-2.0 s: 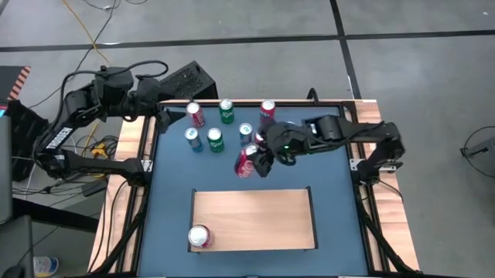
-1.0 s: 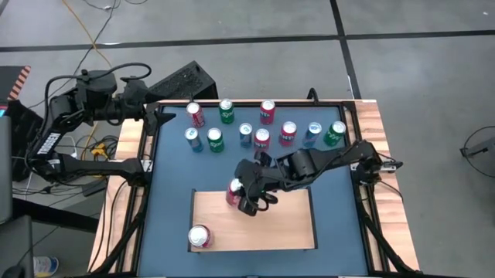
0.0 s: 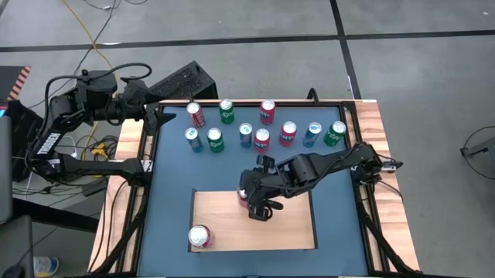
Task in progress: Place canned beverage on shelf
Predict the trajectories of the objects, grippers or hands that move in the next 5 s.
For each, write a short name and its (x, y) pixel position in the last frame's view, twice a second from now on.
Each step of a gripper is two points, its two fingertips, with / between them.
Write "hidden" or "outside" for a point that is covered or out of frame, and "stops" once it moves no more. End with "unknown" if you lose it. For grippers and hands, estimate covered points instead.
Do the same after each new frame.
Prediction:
red soda can: (246, 196) (247, 197) (247, 199) (247, 201) (247, 200) (246, 199) (245, 198) (242, 196) (239, 196) (233, 201) (227, 206)
robot's right gripper: (246, 197)/(248, 184) (246, 202)/(248, 186) (241, 208)/(243, 187) (251, 204)/(250, 180) (259, 195)/(254, 173) (258, 198)/(250, 177) (251, 206)/(242, 187) (241, 209)/(235, 192) (231, 199)/(231, 181) (222, 206)/(224, 189) (217, 210)/(219, 192)

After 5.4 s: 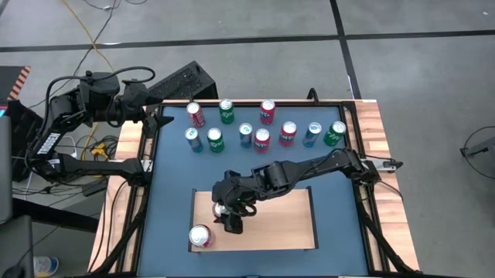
red soda can: (223, 209) (223, 208) (224, 208) (224, 208) (224, 208) (224, 208) (216, 215) stops
robot's right gripper: (214, 219)/(215, 198) (212, 213)/(215, 191) (249, 202)/(254, 181) (254, 201)/(255, 195) (241, 199)/(242, 198) (235, 201)/(235, 201) (226, 206)/(226, 206) (231, 202)/(231, 202) (232, 216)/(232, 216) (228, 225)/(228, 225) (226, 224)/(226, 224)

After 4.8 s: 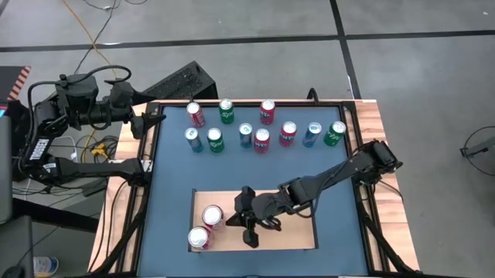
robot's right gripper: (227, 224)/(227, 224) (225, 224)/(225, 224) (226, 227)/(226, 227) (219, 233)/(219, 233) (217, 224)/(217, 224) (225, 222)/(225, 222) (227, 208)/(227, 208) (224, 210)/(224, 210) (222, 214)/(222, 214) (224, 207)/(224, 207) (221, 210)/(221, 210)

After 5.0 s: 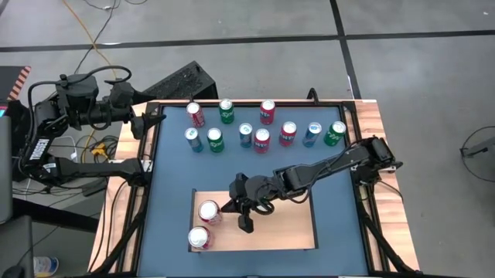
robot's left gripper: (158, 98)/(167, 115) (158, 98)/(167, 115) (158, 98)/(167, 115) (158, 98)/(167, 115) (158, 98)/(167, 115) (158, 98)/(167, 115) (158, 98)/(167, 115) (162, 101)/(171, 118) (174, 88)/(187, 107) (190, 84)/(196, 101) (190, 85)/(194, 100)
robot's right gripper: (221, 210)/(221, 210) (223, 211)/(223, 211) (220, 205)/(220, 205) (219, 206)/(219, 206) (220, 207)/(220, 207) (215, 211)/(215, 211) (214, 205)/(214, 205) (219, 184)/(220, 184) (236, 144)/(237, 132) (255, 130)/(256, 116) (257, 119)/(259, 106)

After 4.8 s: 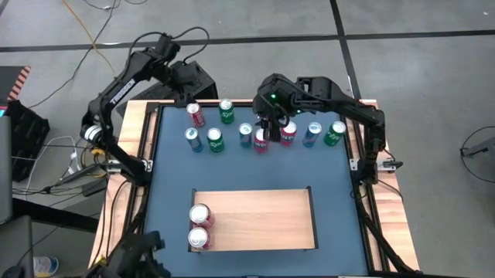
red soda can: (196, 115) (196, 115) (196, 115) (196, 115) (196, 115) (196, 115) (194, 114) (189, 110) (182, 109) (182, 119) (192, 141)
robot's left gripper: (193, 85)/(197, 101) (191, 89)/(194, 104) (192, 95)/(193, 112) (193, 98)/(194, 114) (193, 103)/(193, 117) (193, 104)/(194, 115) (187, 103)/(192, 113) (181, 101)/(189, 109) (171, 102)/(181, 110) (169, 111)/(178, 119) (178, 132)/(188, 141)
robot's right gripper: (256, 123)/(257, 109) (258, 115)/(260, 101) (259, 112)/(261, 99) (259, 112)/(261, 99) (259, 112)/(261, 99) (259, 112)/(261, 99) (259, 112)/(261, 99) (258, 112)/(261, 99) (258, 112)/(261, 99) (260, 112)/(262, 100) (261, 116)/(264, 103)

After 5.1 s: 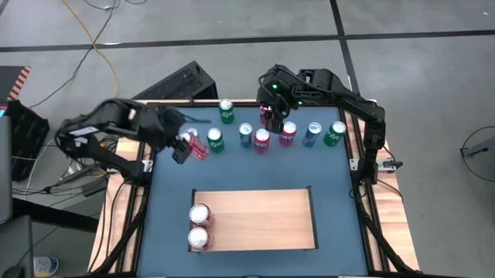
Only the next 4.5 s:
red soda can: (194, 145) (201, 172) (205, 186) (207, 192) (207, 193) stops
robot's left gripper: (181, 138)/(191, 148) (190, 166)/(201, 177) (192, 176)/(203, 188) (196, 182)/(206, 195) (196, 182)/(206, 195) (196, 183)/(206, 195) (197, 184)/(207, 197) (196, 184)/(207, 200) (197, 182)/(207, 198) (202, 185)/(210, 202)

